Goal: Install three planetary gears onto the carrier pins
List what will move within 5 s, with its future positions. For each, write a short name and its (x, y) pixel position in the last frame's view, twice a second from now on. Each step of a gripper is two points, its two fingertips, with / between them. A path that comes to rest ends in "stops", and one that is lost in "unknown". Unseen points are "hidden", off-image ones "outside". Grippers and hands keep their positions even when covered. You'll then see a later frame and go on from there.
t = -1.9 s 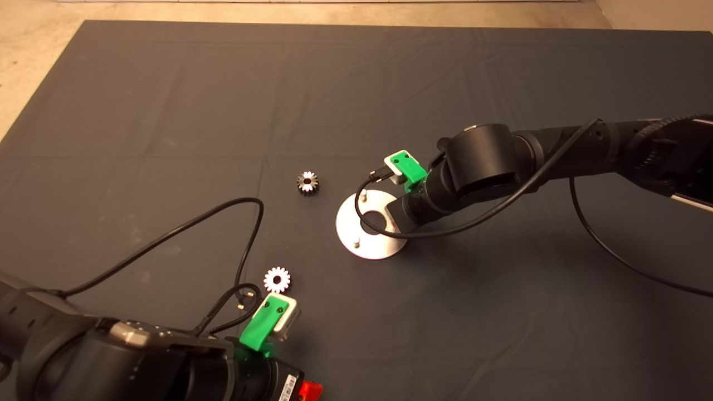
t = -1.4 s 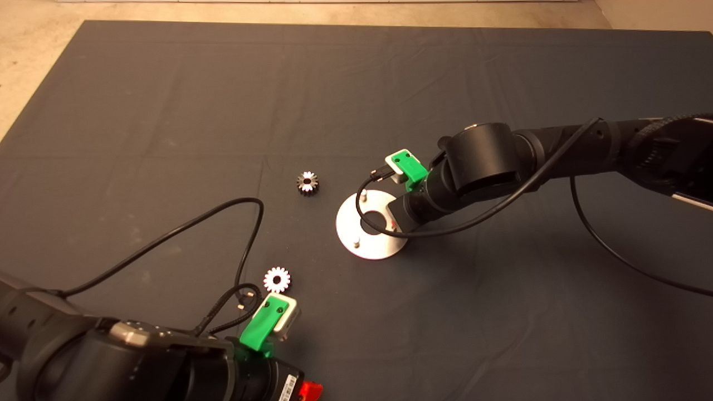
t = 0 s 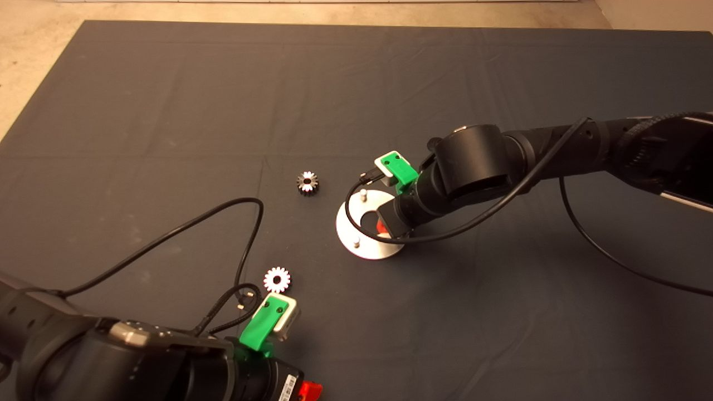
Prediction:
robot's left gripper: (267, 367)/(313, 389) (266, 367)/(313, 388) (265, 366)/(311, 388) (246, 348)/(289, 377) (244, 328)/(282, 361) (254, 298)/(289, 329) (258, 272)/(292, 303) stops
robot's right gripper: (382, 226)/(410, 210) (408, 235)/(443, 216) (466, 262)/(510, 244) (463, 285)/(506, 267) (453, 288)/(493, 273) (454, 295)/(493, 280) (454, 304)/(493, 288) stops

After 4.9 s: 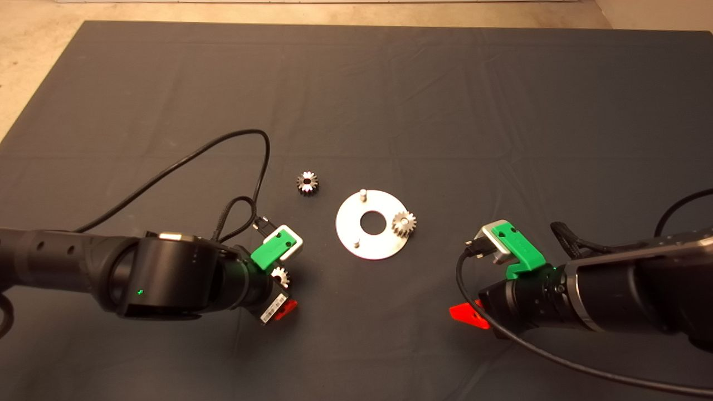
small metal gear: (277, 280) (277, 280) (277, 280) (277, 279) (277, 278) (277, 278) (277, 278) (278, 278) (279, 280) (286, 285) (304, 281)
robot's left gripper: (258, 271)/(291, 301) (258, 274)/(291, 303) (260, 274)/(289, 301) (263, 275)/(287, 297) (265, 276)/(285, 294) (268, 278)/(283, 292) (269, 279)/(283, 291) (270, 280)/(282, 290) (271, 281)/(281, 290) (277, 290)/(286, 299) (298, 281)/(305, 291)
robot's right gripper: (455, 308)/(493, 291) (455, 308)/(493, 291) (454, 308)/(492, 292) (454, 308)/(492, 292) (454, 308)/(492, 292) (454, 308)/(492, 292) (454, 308)/(492, 292) (454, 308)/(492, 292) (454, 308)/(492, 292) (455, 308)/(492, 291) (470, 302)/(508, 287)

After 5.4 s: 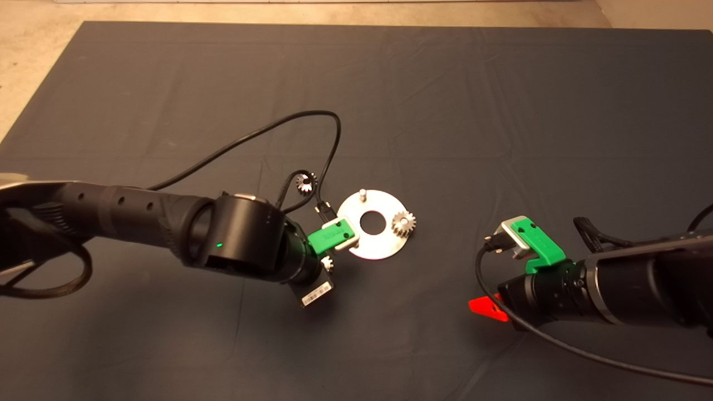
small metal gear: (322, 263) (327, 236) hidden hidden hidden hidden hidden hidden hidden hidden hidden
robot's left gripper: (315, 265)/(321, 275) (319, 242)/(325, 252) (326, 228)/(332, 238) (332, 227)/(338, 237) (345, 227)/(353, 235) (360, 232)/(367, 241) (360, 240)/(367, 249) (358, 239)/(365, 248) (352, 233)/(358, 242) stops
robot's right gripper: (474, 301)/(512, 286) (474, 302)/(512, 287) (474, 303)/(512, 287) (471, 305)/(509, 288) (470, 305)/(507, 288) (469, 305)/(507, 288) (468, 305)/(505, 288) (464, 308)/(501, 289) (462, 309)/(499, 290) (458, 312)/(494, 292) (489, 295)/(527, 278)

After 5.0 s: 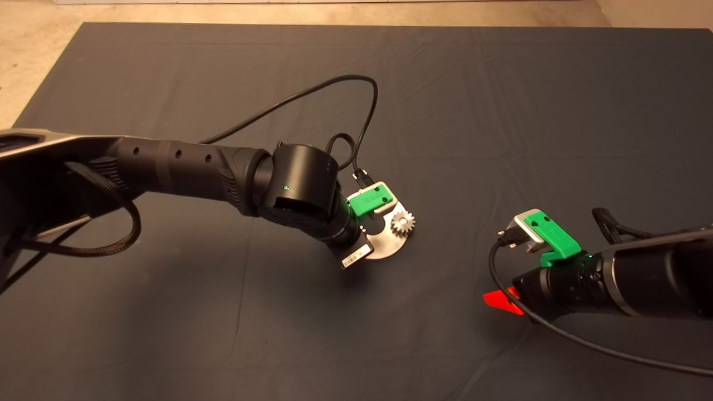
robot's left gripper: (348, 236)/(354, 245) (348, 235)/(354, 244) (349, 233)/(355, 242) (349, 231)/(354, 241) (345, 228)/(351, 237) (345, 227)/(352, 238) (343, 224)/(354, 241) (337, 229)/(350, 249) (309, 191)/(323, 211) (294, 175)/(310, 197) (295, 165)/(312, 187)

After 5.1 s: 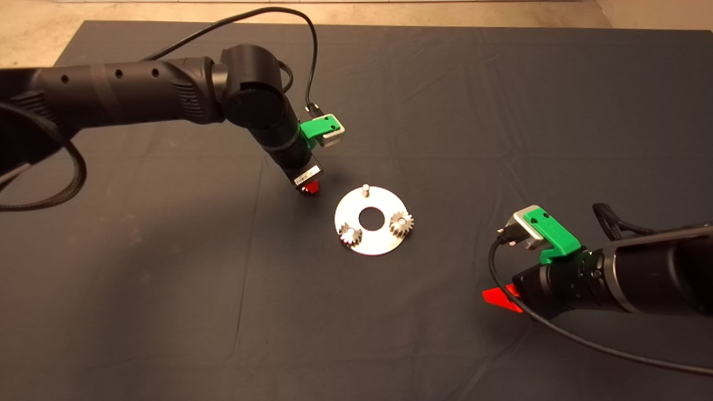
robot's left gripper: (297, 164)/(314, 187) (294, 162)/(311, 183) (295, 168)/(312, 189) (296, 176)/(314, 196) (301, 179)/(318, 199) (303, 177)/(320, 198) (302, 176)/(318, 197) (300, 174)/(316, 194) (300, 173)/(316, 194) (302, 180)/(318, 200) (302, 181)/(314, 196)
robot's right gripper: (488, 292)/(525, 274) (488, 292)/(525, 274) (485, 293)/(522, 275) (485, 296)/(522, 277) (485, 297)/(522, 278) (485, 299)/(522, 280) (484, 301)/(520, 281) (483, 303)/(519, 283) (480, 306)/(516, 285) stops

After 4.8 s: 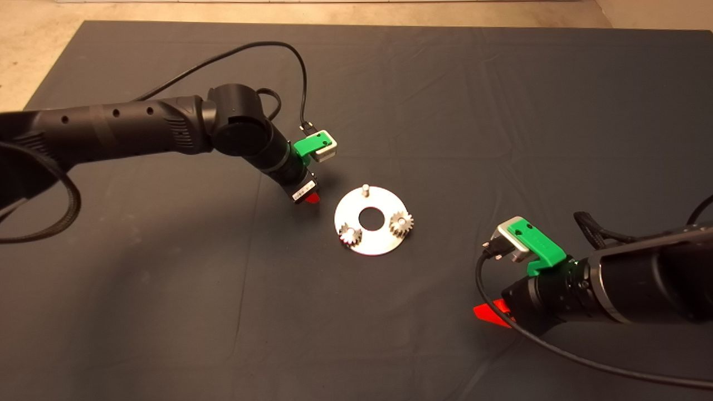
small metal gear: (308, 183) (308, 183) (310, 186) (310, 186) (310, 186) (310, 186) (313, 190) (322, 195) (332, 190) (346, 191) (349, 185)
robot's left gripper: (301, 180)/(315, 197) (302, 180)/(314, 195) (305, 188)/(314, 200) (305, 189)/(313, 199) (306, 189)/(313, 198) (307, 191)/(313, 198) (306, 191)/(311, 198) (313, 196)/(318, 204) (321, 192)/(326, 199) (345, 195)/(350, 203) (341, 189)/(346, 196)
robot's right gripper: (479, 308)/(515, 287) (479, 309)/(515, 287) (479, 310)/(515, 288) (479, 310)/(515, 288) (483, 309)/(519, 288) (533, 295)/(574, 281) stops

